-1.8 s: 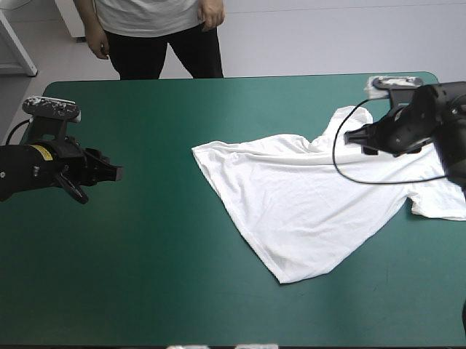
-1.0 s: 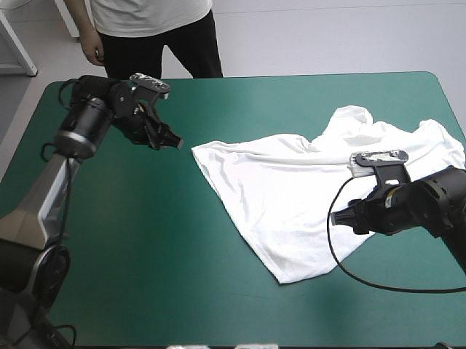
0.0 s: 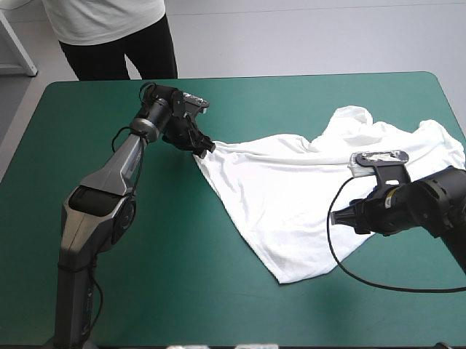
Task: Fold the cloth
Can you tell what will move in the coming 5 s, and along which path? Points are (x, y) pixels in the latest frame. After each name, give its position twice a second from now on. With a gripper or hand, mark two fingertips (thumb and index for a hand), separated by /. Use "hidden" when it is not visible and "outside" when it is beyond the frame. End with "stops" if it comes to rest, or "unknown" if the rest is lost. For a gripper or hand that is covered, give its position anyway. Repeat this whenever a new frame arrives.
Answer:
white T-shirt: (328, 185) (328, 185) (328, 185) (328, 185) (328, 185) (328, 185) (334, 163) (300, 142) (230, 118) (211, 120) (226, 117)
left gripper: (205, 142)/(200, 157) (205, 147)/(201, 157) (204, 152)/(202, 156) (204, 152)/(202, 156) (204, 152)/(202, 156) (204, 152)/(202, 156) (195, 114)/(194, 119) (152, 69)/(151, 75) outside outside outside
right gripper: (352, 202)/(360, 232) (335, 211)/(345, 240) (316, 222)/(329, 248) (278, 259)/(293, 282) (273, 267)/(284, 287) (279, 275)/(285, 284) (304, 200)/(307, 205) (339, 101)/(340, 109) (406, 23)/(408, 30) outside outside
hand on the right: outside outside (116, 9)/(122, 17) outside (109, 10)/(111, 15) (109, 9)/(112, 14) outside outside outside outside outside

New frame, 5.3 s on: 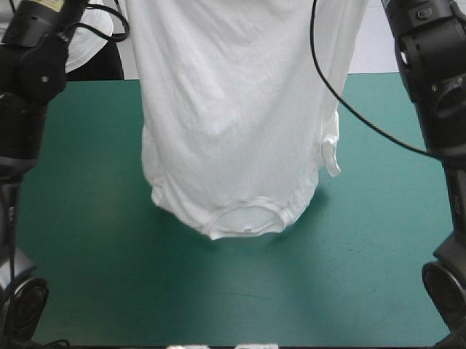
white T-shirt: (239, 103) (260, 36) (265, 53) (262, 85) (256, 111) (253, 164) (250, 185) (248, 192) stops
left gripper: outside outside (189, 9)/(189, 14) (176, 55)/(176, 60) (162, 126)/(162, 130) (144, 227)/(143, 232) (137, 260)/(136, 265) (122, 207)/(138, 212) (162, 117)/(159, 136) (169, 127)/(172, 146) (176, 143)/(180, 161)
right gripper: outside outside (344, 15)/(345, 20) (339, 88)/(340, 93) (344, 149)/(345, 154) (355, 231)/(356, 236) (355, 264)/(356, 269) (351, 203)/(363, 224) (355, 119)/(355, 145) (348, 118)/(348, 142) (349, 117)/(349, 142)

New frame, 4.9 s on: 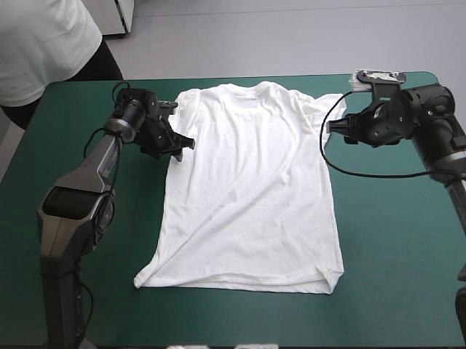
white T-shirt: (248, 192) (248, 192) (248, 192) (248, 192) (248, 192) (248, 187) (250, 157) (253, 127) (256, 119) (258, 74) (259, 87)
left gripper: (175, 140)/(179, 160) (179, 148)/(182, 163) (180, 153)/(181, 162) (180, 158)/(181, 162) (180, 158)/(181, 162) (176, 150)/(177, 155) (156, 110)/(156, 115) (136, 69)/(136, 74) (137, 46)/(137, 51) (150, 7)/(150, 12) (167, 42)/(167, 48)
right gripper: (349, 117)/(349, 142) (349, 116)/(349, 141) (337, 123)/(336, 144) (328, 135)/(322, 150) (326, 164)/(308, 165) (323, 155)/(319, 157) (347, 114)/(345, 117) (370, 72)/(370, 77) (373, 50)/(373, 56) (357, 10)/(357, 16) (352, 58)/(352, 63)

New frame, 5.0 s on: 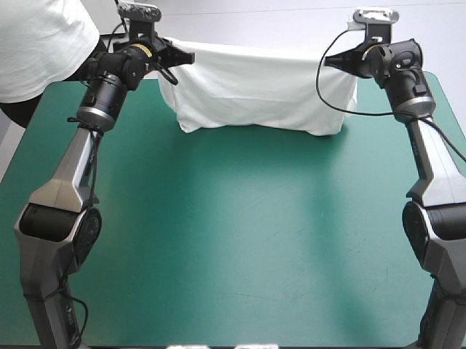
white T-shirt: (259, 87) (261, 121) (262, 155) (262, 175) (263, 191) (263, 193) (263, 193) (263, 193) (263, 193) (264, 193) (267, 193)
left gripper: (167, 42)/(167, 48) (169, 107)/(170, 112) (171, 171)/(172, 176) (168, 199)/(172, 207) (162, 219)/(172, 230) (160, 204)/(168, 219) (159, 183)/(164, 201) (157, 167)/(160, 186) (158, 174)/(160, 185) (169, 179)/(170, 184) (196, 178)/(196, 184)
right gripper: (352, 58)/(352, 63) (352, 116)/(352, 121) (352, 174)/(352, 179) (355, 200)/(354, 211) (358, 219)/(356, 237) (367, 208)/(366, 230) (377, 191)/(377, 215) (385, 177)/(386, 205) (388, 178)/(389, 206) (390, 178)/(392, 207) (392, 179)/(394, 208)

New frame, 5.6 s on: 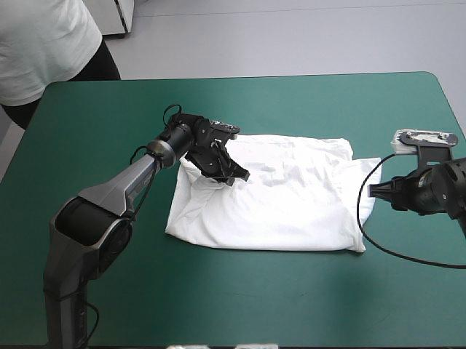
left gripper: (229, 177)/(229, 185) (204, 141)/(201, 158) (152, 141)/(150, 161) (137, 154)/(135, 174) (137, 154)/(135, 174) (137, 154)/(135, 174) (137, 154)/(135, 174) (139, 155)/(138, 175) (147, 157)/(148, 179) (163, 170)/(163, 193) (183, 200)/(180, 223)
right gripper: (395, 179)/(396, 208) (396, 166)/(395, 193) (391, 142)/(385, 165) (381, 145)/(371, 165) (376, 161)/(369, 171) (357, 164)/(354, 168) (326, 156)/(323, 160) (293, 162)/(287, 170) (316, 158)/(307, 176) (360, 171)/(359, 195) (380, 186)/(380, 215)

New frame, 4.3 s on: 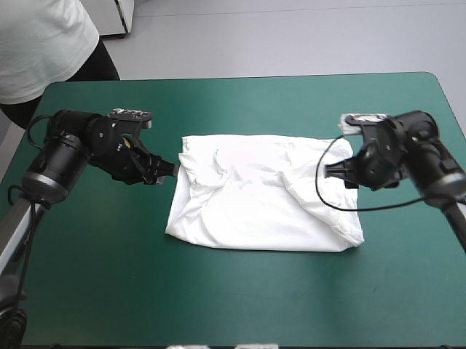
white T-shirt: (266, 193) (266, 193) (266, 193) (266, 193) (266, 193) (266, 193) (266, 193) (266, 193) (265, 166) (267, 152) (267, 154)
left gripper: (156, 159)/(157, 182) (178, 194)/(175, 218) (188, 209)/(187, 228) (184, 224)/(182, 232) (183, 228)/(181, 233) (183, 228)/(181, 233) (183, 228)/(181, 233) (183, 228)/(181, 233) (180, 169)/(180, 174) (190, 131)/(188, 136) (194, 138)/(191, 143)
right gripper: (352, 164)/(350, 187) (378, 184)/(377, 212) (380, 186)/(380, 215) (381, 186)/(381, 215) (365, 198)/(365, 224) (350, 214)/(347, 236) (345, 221)/(339, 240) (343, 235)/(341, 241) (345, 176)/(345, 181) (336, 134)/(335, 139) (333, 138)/(331, 144)

